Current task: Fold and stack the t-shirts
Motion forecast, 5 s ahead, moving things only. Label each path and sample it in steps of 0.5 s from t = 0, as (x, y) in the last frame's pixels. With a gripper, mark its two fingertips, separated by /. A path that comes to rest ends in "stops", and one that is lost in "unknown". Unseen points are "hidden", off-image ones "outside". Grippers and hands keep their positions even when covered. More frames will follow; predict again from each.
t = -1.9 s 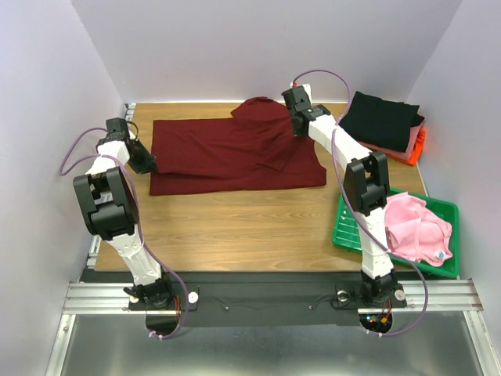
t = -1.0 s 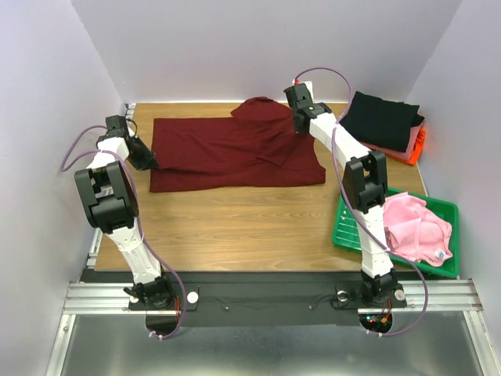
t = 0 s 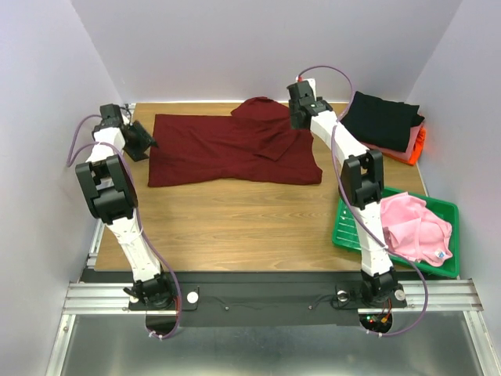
robot's left gripper: (147, 157)/(159, 146) (150, 152)/(170, 139) (163, 171)/(182, 158) (163, 178)/(183, 166) (162, 179)/(182, 166) (160, 179)/(179, 167) (157, 180)/(177, 168) (155, 179)/(177, 168) (196, 156)/(219, 151) (219, 172)/(240, 167) (219, 174)/(240, 169)
robot's right gripper: (303, 123)/(320, 121) (304, 139)/(322, 139) (305, 169)/(318, 170) (305, 169)/(316, 170) (308, 173)/(320, 174) (314, 182)/(314, 182) (324, 176)/(324, 176) (314, 161)/(328, 163) (281, 151)/(293, 150) (270, 161)/(281, 160) (267, 163)/(276, 162)

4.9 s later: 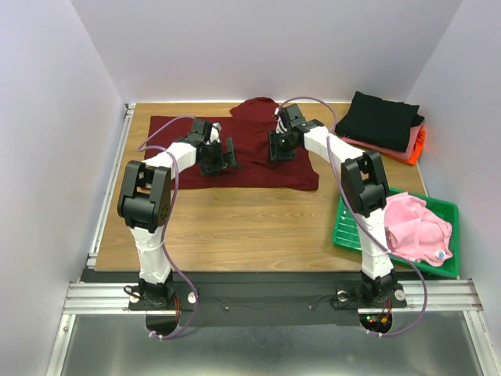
robot's left gripper: (219, 174)/(240, 169) (219, 174)/(240, 169) (219, 174)/(240, 169) (219, 175)/(240, 169) (210, 165)/(232, 159) (174, 167)/(196, 159) (171, 159)/(195, 154) (191, 155)/(213, 155) stops
robot's right gripper: (268, 162)/(277, 162) (267, 167)/(275, 166) (268, 158)/(269, 158) (260, 147)/(264, 146) (259, 138)/(274, 137) (279, 153)/(294, 152) (291, 158)/(306, 159) (300, 155)/(312, 156) (300, 152)/(308, 153) stops

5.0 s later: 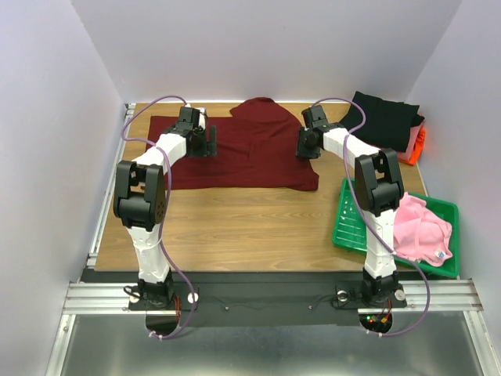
robot's left gripper: (192, 154)/(215, 155) (192, 154)/(214, 155) (201, 157)/(222, 160) (212, 163)/(229, 169) (216, 165)/(223, 168) (217, 164)/(220, 164) (219, 160)/(219, 160) (218, 156)/(218, 156) (204, 154)/(227, 160) (176, 164)/(201, 162) (169, 169)/(190, 161)
robot's right gripper: (299, 155)/(307, 156) (300, 156)/(305, 157) (302, 157)/(304, 157) (302, 157)/(304, 157) (303, 158)/(304, 158) (303, 158)/(304, 158) (303, 158)/(305, 158) (303, 158)/(305, 158) (306, 155)/(312, 156) (299, 147)/(313, 148) (277, 160)/(289, 159)

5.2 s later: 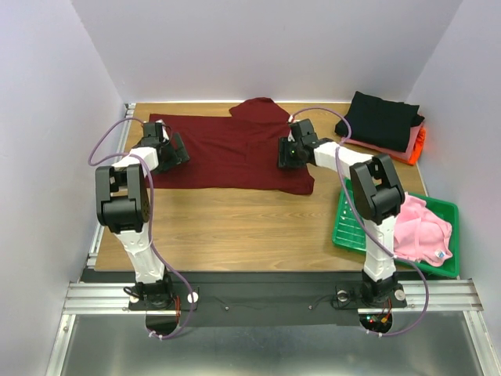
maroon t-shirt: (231, 150) (232, 157) (234, 165) (236, 167) (236, 171) (238, 182) (238, 186) stops
robot's left gripper: (166, 170)/(187, 161) (162, 181)/(184, 172) (155, 187)/(178, 177) (171, 155)/(192, 146) (175, 171)/(195, 162) (170, 185)/(192, 175) (162, 143)/(185, 134) (161, 153)/(184, 143) stops
robot's right gripper: (279, 165)/(291, 165) (285, 174)/(298, 174) (292, 182)/(305, 182) (279, 155)/(292, 154) (282, 166)/(295, 166) (285, 181)/(298, 182) (288, 109)/(301, 111) (289, 120)/(301, 120) (286, 118)/(298, 118) (286, 121)/(293, 121) (288, 121)/(288, 121)

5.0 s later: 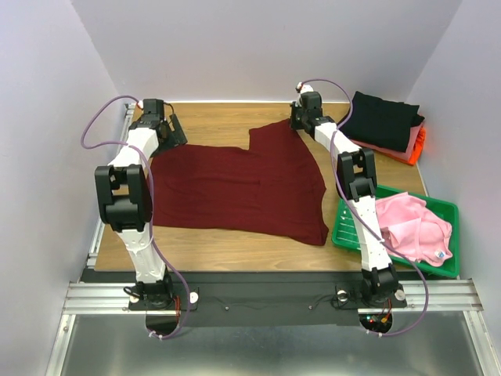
maroon t-shirt: (238, 186) (238, 186) (238, 187) (238, 187) (238, 187) (238, 186) (238, 191) (238, 195) (238, 199) (238, 203) (238, 204)
robot's left gripper: (159, 153)/(182, 144) (155, 150)/(177, 142) (154, 143)/(170, 136) (156, 144)/(166, 140) (159, 143)/(160, 142) (159, 141)/(160, 141) (156, 146)/(157, 145) (151, 151)/(152, 150) (147, 155)/(148, 154) (144, 165)/(145, 165) (125, 180)/(150, 170)
robot's right gripper: (288, 121)/(288, 121) (287, 127)/(287, 127) (287, 135)/(287, 135) (288, 136)/(288, 136) (289, 131)/(289, 131) (292, 131)/(292, 131) (298, 146)/(298, 146) (302, 158)/(302, 158) (309, 169)/(309, 169) (312, 184)/(312, 184) (314, 202)/(329, 203)

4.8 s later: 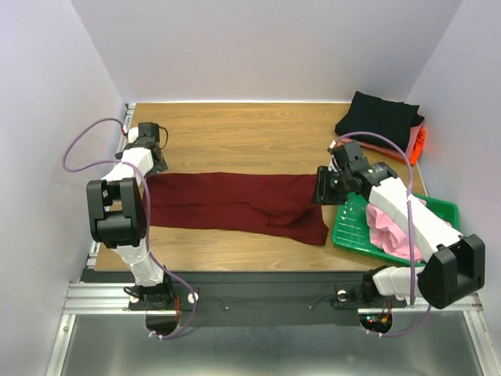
maroon t-shirt: (238, 204) (238, 204) (238, 204) (240, 195) (242, 183) stops
robot's left gripper: (130, 182)/(154, 174) (150, 158)/(174, 149) (178, 175)/(201, 167) (178, 178)/(201, 171) (181, 174)/(204, 167) (182, 160)/(205, 154) (181, 161)/(205, 155) (181, 162)/(205, 156) (182, 162)/(205, 156) (182, 165)/(206, 159) (183, 166)/(206, 160)
robot's right gripper: (311, 201)/(321, 203) (312, 190)/(326, 192) (310, 192)/(319, 194) (312, 177)/(318, 178) (298, 135)/(312, 136) (265, 177)/(274, 174) (271, 187)/(281, 184) (273, 191)/(281, 189) (275, 190)/(278, 189) (269, 192)/(271, 191) (261, 191)/(273, 188)

